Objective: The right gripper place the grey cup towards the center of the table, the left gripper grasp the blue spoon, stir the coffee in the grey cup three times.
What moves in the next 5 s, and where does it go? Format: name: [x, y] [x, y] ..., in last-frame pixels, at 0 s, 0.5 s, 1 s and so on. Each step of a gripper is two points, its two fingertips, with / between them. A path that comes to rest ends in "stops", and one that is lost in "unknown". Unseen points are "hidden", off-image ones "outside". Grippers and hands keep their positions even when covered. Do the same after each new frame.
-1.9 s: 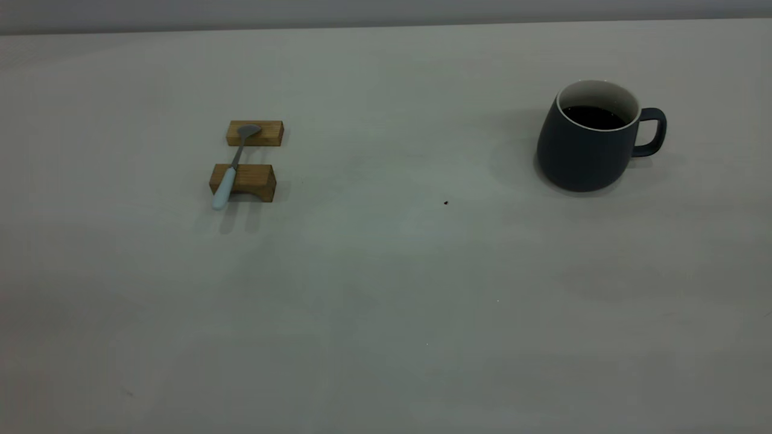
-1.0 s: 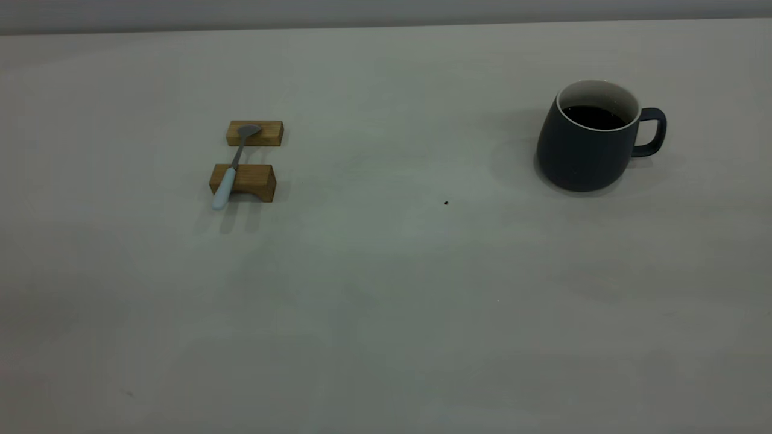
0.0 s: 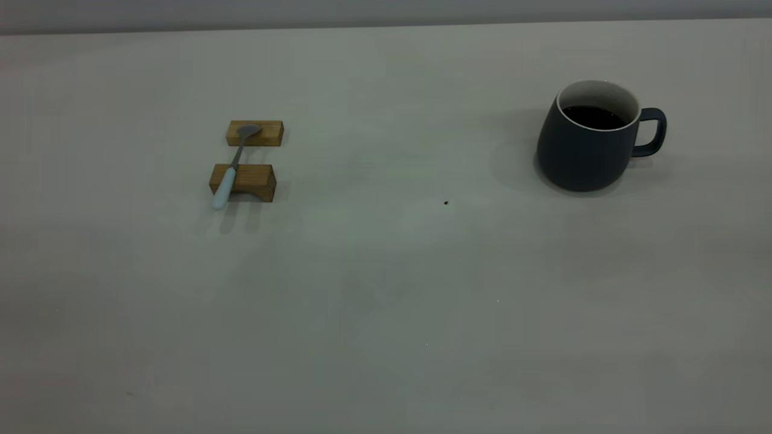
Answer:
dark grey cup: [595, 136] [595, 136] [595, 136] [595, 136] [590, 135] [571, 131] [512, 133] [431, 140] [418, 140] stops
robot's right gripper: outside outside [733, 45]/[751, 3] [671, 91]/[667, 50] [663, 130]/[659, 92] [629, 153]/[627, 118] [552, 166]/[549, 133] [475, 171]/[473, 136] [472, 156]/[476, 123] [499, 86]/[525, 72] outside

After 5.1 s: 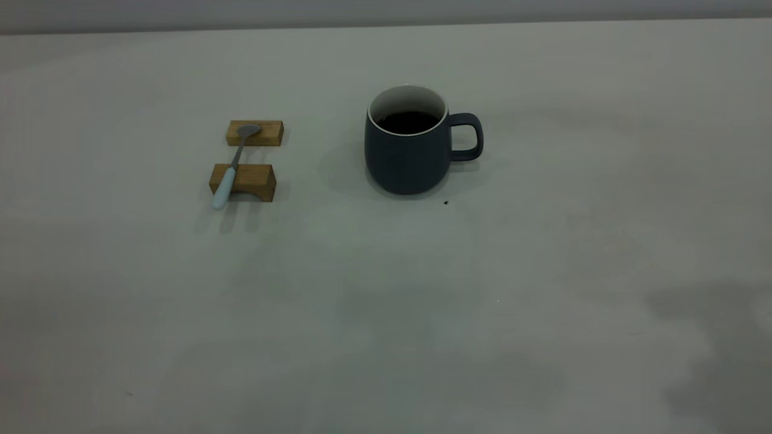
robot's left gripper: outside outside outside outside outside outside outside outside [120, 110]/[182, 109] [178, 150]/[233, 154] [184, 187]/[237, 191]

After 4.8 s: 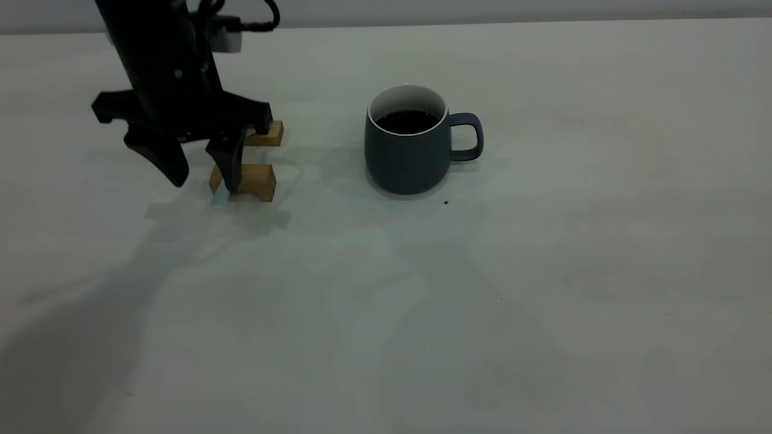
blue-handled spoon: [235, 166] [235, 166] [235, 166] [232, 168] [221, 109] [212, 47] hidden hidden hidden [384, 15] [400, 48]
robot's left gripper: [182, 177]/[235, 182] [195, 199]/[246, 202] [209, 200]/[259, 201] [214, 206]/[258, 207] [228, 203]/[237, 203] [226, 80]/[236, 78] outside outside outside outside outside

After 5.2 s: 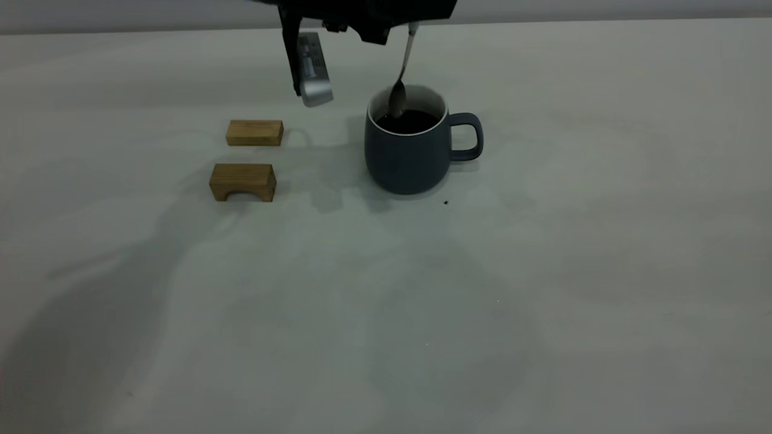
blue-handled spoon: [408, 52] [416, 80] [406, 84] [442, 99] [406, 92] [427, 91] [399, 114] [418, 104] [429, 107] [415, 112] [393, 116]
robot's left gripper: [452, 4]/outside [452, 52]/[449, 47] [443, 53]/[440, 48] [487, 70]/[485, 64] [442, 60]/[440, 55] [475, 64]/[472, 58] [437, 96]/[437, 90] [456, 59]/[454, 54] [468, 80]/[467, 75] [448, 84]/[445, 72] [415, 82]/[412, 54]

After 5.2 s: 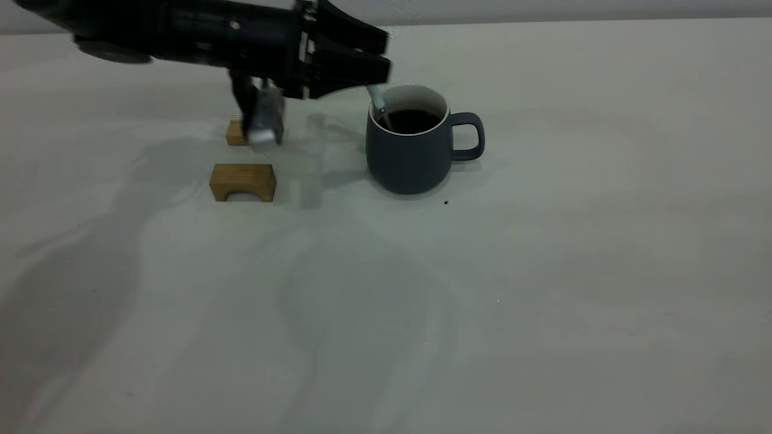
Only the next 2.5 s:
robot's left gripper: [388, 73]/[387, 45] [339, 47]/[351, 4] outside outside outside outside

